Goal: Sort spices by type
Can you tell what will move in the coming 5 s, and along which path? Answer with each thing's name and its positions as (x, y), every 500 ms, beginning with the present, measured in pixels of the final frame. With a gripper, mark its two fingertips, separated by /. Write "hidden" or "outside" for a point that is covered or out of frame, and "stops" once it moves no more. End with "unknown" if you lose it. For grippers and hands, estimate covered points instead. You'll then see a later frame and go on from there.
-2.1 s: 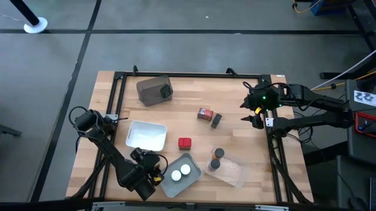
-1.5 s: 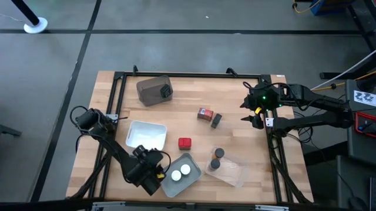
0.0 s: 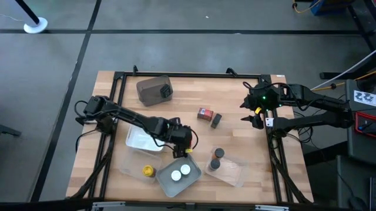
red-lidded spice tin: (185, 144) (185, 144) (185, 144) (185, 144) (185, 144) (183, 141) (174, 131) hidden hidden hidden (156, 142)
robot's left gripper: (184, 134)/(185, 144) (185, 137)/(186, 147) (186, 137)/(186, 147) (186, 139)/(187, 149) (184, 139)/(185, 148) (185, 139)/(185, 147) (179, 129)/(180, 137) (156, 125)/(159, 133) (156, 135)/(160, 142) stops

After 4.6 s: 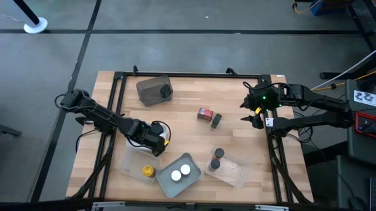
robot's left gripper: (155, 136)/(161, 144) (155, 132)/(161, 141) (176, 124)/(180, 132) (200, 109)/(203, 119) (208, 102)/(210, 112) (208, 106)/(209, 115) (205, 109)/(205, 119) (203, 112)/(203, 118) (204, 106)/(205, 113) (209, 113)/(209, 121) (209, 114)/(209, 122)
robot's right gripper: (241, 119)/(240, 107) (241, 119)/(240, 107) (241, 119)/(240, 107) (240, 119)/(240, 107) (240, 119)/(239, 107) (239, 119)/(238, 108) (235, 124)/(235, 113) (226, 121)/(226, 110) (222, 118)/(223, 107) (217, 116)/(218, 105) (222, 117)/(221, 105)

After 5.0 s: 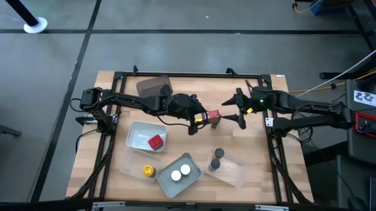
red-lidded spice tin: (211, 118) (218, 105) (223, 98) (223, 98) (222, 104) (220, 109) (220, 116) (222, 122) (221, 123) (219, 124) (217, 125)
robot's left gripper: (209, 114)/(209, 122) (219, 103)/(219, 112) (218, 95)/(219, 106) (218, 95)/(219, 106) (219, 96)/(220, 107) (219, 98)/(220, 111) (218, 102)/(219, 114) (215, 107)/(218, 117) (216, 113)/(219, 121) (216, 113)/(218, 122) (216, 116)/(217, 124)
robot's right gripper: (222, 117)/(221, 105) (234, 108)/(235, 97) (229, 103)/(228, 90) (224, 109)/(220, 95) (224, 107)/(221, 96) (219, 109)/(217, 102) (221, 121)/(220, 115) (223, 125)/(223, 120) (222, 128)/(222, 123) (219, 127)/(219, 122) (216, 128)/(216, 123)

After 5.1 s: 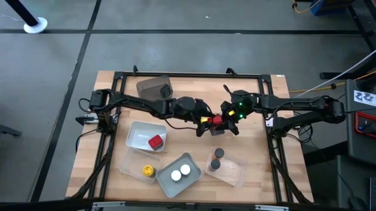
red-lidded spice tin: (216, 125) (216, 125) (216, 125) (215, 124) (205, 122) (183, 120) (168, 123) (153, 126) (147, 128) stops
robot's left gripper: (216, 117)/(217, 125) (213, 120)/(215, 128) (215, 119)/(216, 126) (215, 120)/(216, 127) (210, 116)/(211, 124) (183, 112)/(185, 119) (150, 117)/(154, 123) (144, 123)/(150, 128) (146, 125)/(151, 129) (146, 128)/(152, 133) (144, 132)/(151, 138)
robot's right gripper: (216, 128)/(216, 124) (216, 128)/(215, 124) (216, 128)/(215, 124) (216, 128)/(215, 122) (217, 129)/(215, 121) (217, 128)/(215, 119) (217, 127)/(215, 117) (217, 127)/(215, 117) (217, 127)/(215, 117) (219, 127)/(217, 117) (221, 127)/(219, 117)

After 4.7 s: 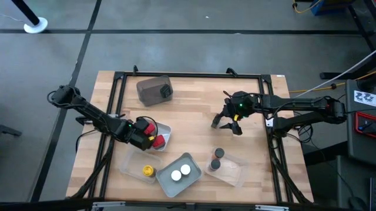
black spice tin: (216, 121) (216, 121) (216, 121) (216, 121) (216, 122) (216, 122) (214, 123) (211, 119) (208, 117) (206, 125) (203, 127)
robot's left gripper: (145, 130)/(151, 136) (144, 132)/(151, 138) (144, 130)/(151, 136) (147, 126)/(152, 132) (146, 125)/(152, 132) (149, 126)/(153, 132) (152, 126)/(156, 132) (159, 110)/(164, 115) (174, 101)/(180, 105) (196, 109)/(200, 116) (204, 117)/(207, 126)
robot's right gripper: (220, 127)/(218, 117) (224, 122)/(223, 112) (230, 116)/(229, 106) (225, 118)/(224, 109) (220, 121)/(217, 112) (220, 125)/(216, 116) (218, 125)/(215, 118) (214, 121)/(213, 118) (210, 119)/(210, 115) (208, 125)/(207, 122) (204, 129)/(203, 126)

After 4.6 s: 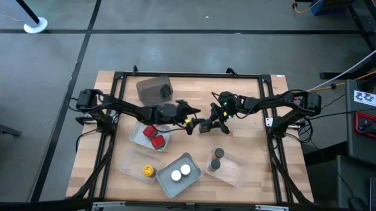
black spice tin: (205, 127) (203, 127) (201, 127) (199, 127) (195, 119) (193, 113) hidden hidden hidden hidden hidden
robot's left gripper: (200, 111)/(204, 118) (204, 117)/(206, 126) (199, 122)/(202, 130) (200, 124)/(201, 128) (199, 120)/(200, 124) (191, 107)/(193, 110) (157, 84)/(160, 87) (152, 85)/(156, 87) (151, 85)/(154, 86) (149, 88)/(153, 89) (150, 89)/(154, 90)
robot's right gripper: (208, 127)/(206, 123) (203, 130)/(202, 126) (199, 130)/(198, 125) (199, 129)/(199, 125) (199, 129)/(198, 123) (206, 124)/(205, 116) (213, 112)/(214, 103) (227, 106)/(228, 97) (234, 104)/(235, 94) (237, 107)/(238, 97) (236, 110)/(238, 101)

